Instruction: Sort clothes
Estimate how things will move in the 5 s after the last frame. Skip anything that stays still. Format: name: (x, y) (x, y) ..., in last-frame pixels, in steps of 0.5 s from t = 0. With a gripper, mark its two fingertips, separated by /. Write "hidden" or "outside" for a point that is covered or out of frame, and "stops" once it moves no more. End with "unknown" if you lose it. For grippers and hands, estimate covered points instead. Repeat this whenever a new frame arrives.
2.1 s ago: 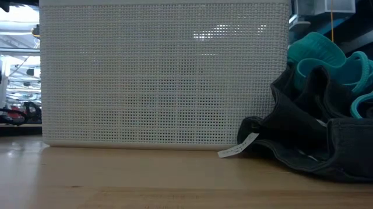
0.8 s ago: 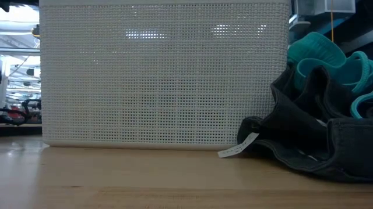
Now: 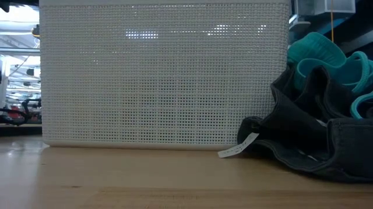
teal garment: (331, 82) (331, 82) (331, 82) (331, 82) (331, 83) (328, 82) (323, 71) (319, 61) (300, 52) (262, 47) hidden
right gripper: outside outside outside outside (311, 58)/(335, 55) (309, 81)/(329, 81) outside outside outside outside outside

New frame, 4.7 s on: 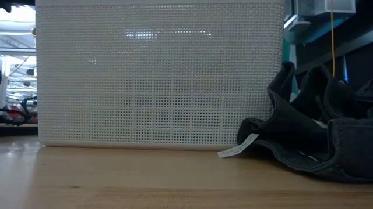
white woven basket: (160, 67) (160, 67) (160, 67) (160, 67) (160, 67) (160, 67) (160, 67) (160, 67) (145, 67) (141, 67) (141, 67)

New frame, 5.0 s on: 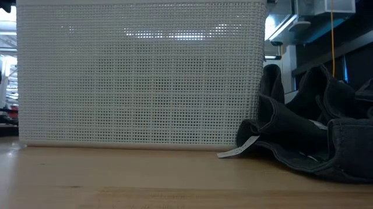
white woven basket: (141, 67) (141, 67) (133, 67) (123, 67) stops
right gripper: outside (280, 32)/(289, 30) (252, 52)/(258, 51) (228, 42)/(235, 42) outside outside outside outside (301, 20)/(313, 35) (329, 78)/(343, 89) (333, 125)/(363, 129)

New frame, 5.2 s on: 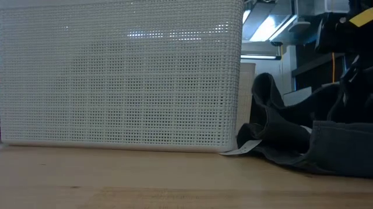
dark grey denim garment: (312, 132) (310, 132) (307, 132) (300, 102) (293, 52) (312, 27) (298, 21) (261, 17) hidden hidden hidden
right gripper: (337, 128)/(363, 131) (343, 128)/(355, 129) (342, 125)/(349, 126) (323, 61)/(330, 63) outside outside outside outside outside outside outside

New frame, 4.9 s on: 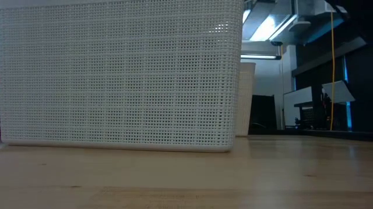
white woven basket: (121, 67) (121, 67) (124, 67) (135, 64) (142, 62) (142, 62) (171, 60) (192, 59) stops

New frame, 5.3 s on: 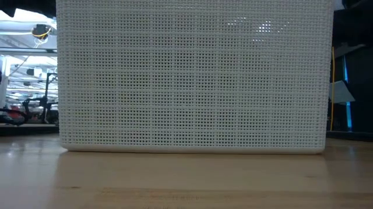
left gripper: outside (73, 32)/(102, 29) (73, 58)/(102, 56) (78, 68)/(104, 66) stops
right gripper: (283, 51)/(309, 53) (283, 66)/(309, 69) stops

